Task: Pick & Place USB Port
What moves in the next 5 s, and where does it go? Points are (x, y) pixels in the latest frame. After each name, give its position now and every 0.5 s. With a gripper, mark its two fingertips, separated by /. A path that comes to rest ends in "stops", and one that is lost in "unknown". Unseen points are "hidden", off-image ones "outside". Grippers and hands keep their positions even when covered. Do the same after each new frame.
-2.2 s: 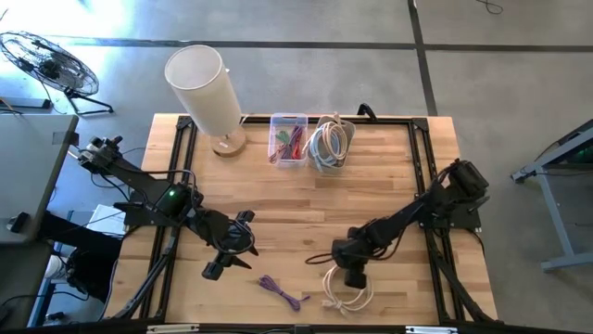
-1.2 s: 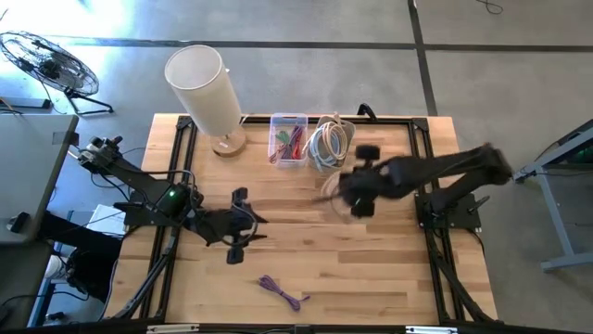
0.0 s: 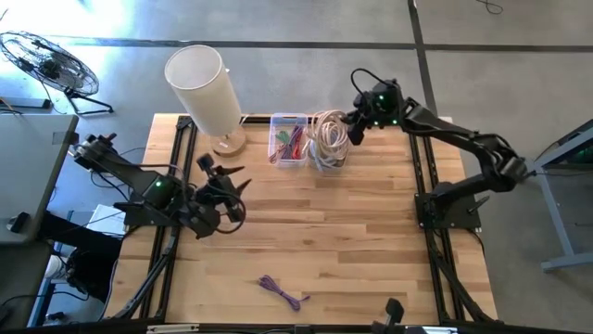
robot's left gripper: (245, 168)/(251, 179) (244, 166)/(250, 178) (247, 171)/(251, 183) (248, 176)/(252, 188) (250, 192)/(252, 205) (250, 233)/(243, 244) (258, 263)/(252, 274) (266, 276)/(260, 287) (270, 276)/(265, 286) (274, 281)/(269, 291) (278, 285)/(273, 295)
robot's right gripper: (341, 119)/(342, 118) (340, 124)/(341, 122) (339, 127)/(340, 126) (339, 129)/(342, 127) (337, 125)/(344, 117) (359, 131)/(364, 118) (369, 160)/(371, 146) (368, 180)/(367, 165) (367, 189)/(366, 173) (367, 194)/(365, 178) (370, 202)/(366, 186)

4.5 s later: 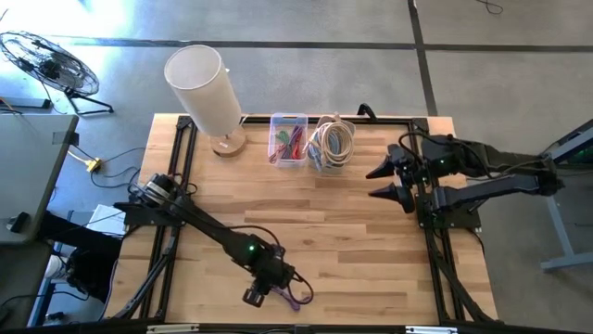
purple bundled cable: (282, 292) (282, 292) (282, 292) (284, 293) (301, 287) (319, 255) (311, 198) (304, 141) (297, 126) (293, 135) (292, 138)
robot's left gripper: (274, 281)/(269, 291) (278, 285)/(273, 295) (277, 288)/(272, 298) (281, 282)/(276, 292) (285, 280)/(285, 280) (318, 246)/(318, 246) (307, 137)/(307, 137) (299, 114)/(299, 114) (296, 125)/(296, 125) (288, 132)/(289, 132) (290, 132)/(293, 133)
robot's right gripper: (367, 194)/(365, 178) (370, 202)/(366, 186) (371, 209)/(366, 192) (368, 222)/(362, 205) (357, 268)/(348, 248) (376, 286)/(363, 263) (389, 244)/(381, 219) (393, 217)/(390, 195) (388, 225)/(385, 203) stops

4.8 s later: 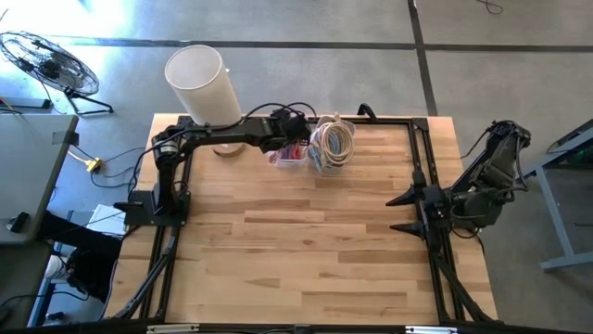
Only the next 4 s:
robot's left gripper: (286, 132)/(289, 132) (305, 121)/(308, 122) (319, 153)/(319, 158) (255, 156)/(255, 156) (202, 153)/(202, 154) (204, 179)/(204, 179) (220, 203)/(220, 203) (229, 211)/(229, 211) (230, 217)/(230, 217)
robot's right gripper: (389, 227)/(386, 206) (389, 227)/(385, 206) (391, 198)/(394, 175) (425, 139)/(425, 137) (433, 128)/(433, 128) (424, 142)/(424, 142) (408, 165)/(408, 165) (404, 174)/(404, 174) (394, 186)/(394, 186)

